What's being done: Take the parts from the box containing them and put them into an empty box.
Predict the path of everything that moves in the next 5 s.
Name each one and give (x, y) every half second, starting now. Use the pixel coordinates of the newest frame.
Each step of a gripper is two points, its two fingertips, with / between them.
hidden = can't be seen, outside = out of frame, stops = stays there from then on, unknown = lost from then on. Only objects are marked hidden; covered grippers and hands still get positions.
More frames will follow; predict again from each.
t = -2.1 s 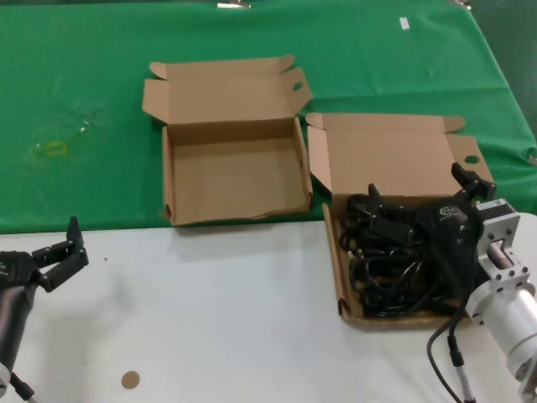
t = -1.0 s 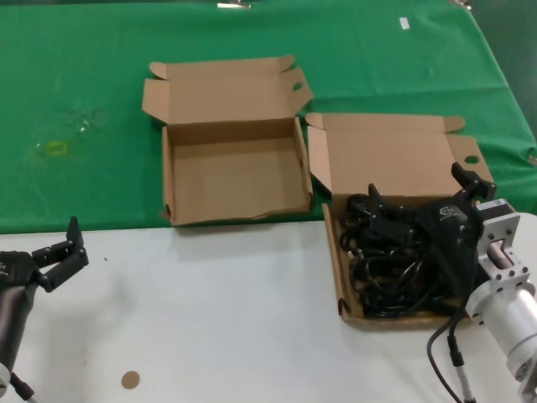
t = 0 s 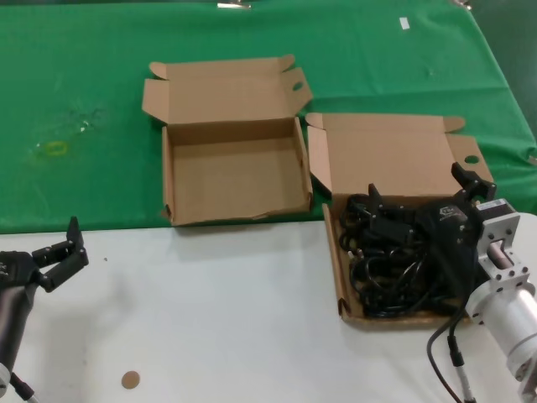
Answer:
bundled black power cord: (409, 268) (409, 268) (409, 268) (409, 268) (409, 268) (409, 268) (409, 268) (409, 268) (409, 267) (408, 263) (406, 245)
robot's left gripper: outside/(76, 219) outside/(76, 219) outside/(72, 216) (3, 214)/(58, 211) (19, 210)/(45, 209) (29, 209)/(36, 208) stops
robot's right gripper: (375, 190)/(455, 170) (375, 190)/(455, 170) (376, 189)/(455, 169) (370, 195)/(448, 170) (363, 218)/(429, 164) (408, 271)/(437, 191) (443, 290)/(449, 209) (432, 284)/(431, 211) (424, 279)/(422, 229) (420, 268)/(418, 246) (420, 255)/(420, 245)

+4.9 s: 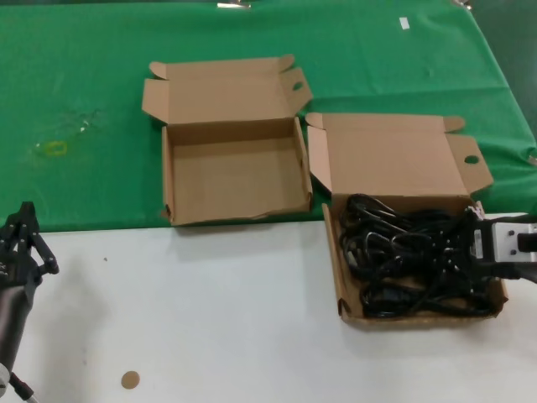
bundled black power cord: (408, 252) (399, 220) (335, 151) (265, 121) (231, 133) (229, 156) (226, 162) stops
robot's left gripper: (29, 208)/(35, 208) (29, 208)/(35, 208) (29, 208)/(35, 208) (29, 208)/(35, 208) (29, 208)/(35, 208) (29, 208)/(35, 208) (29, 209)/(35, 208) (25, 209)/(40, 208) (7, 213)/(55, 210) outside/(68, 214) outside/(75, 218)
robot's right gripper: (420, 259)/(419, 248) (408, 221)/(407, 214) (347, 154)/(347, 146) (265, 127)/(265, 119) (241, 130)/(241, 123) (241, 131)/(241, 119) (240, 141)/(241, 109) (225, 162)/(238, 105) (229, 173)/(268, 106) (260, 174)/(319, 118) (314, 178)/(386, 140)

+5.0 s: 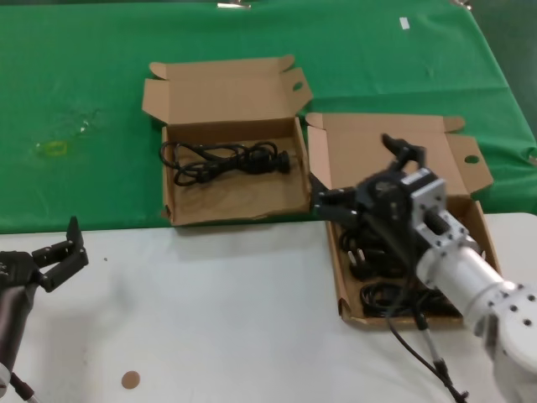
robot's right gripper: (314, 178)/(386, 140) (373, 189)/(452, 168) stops

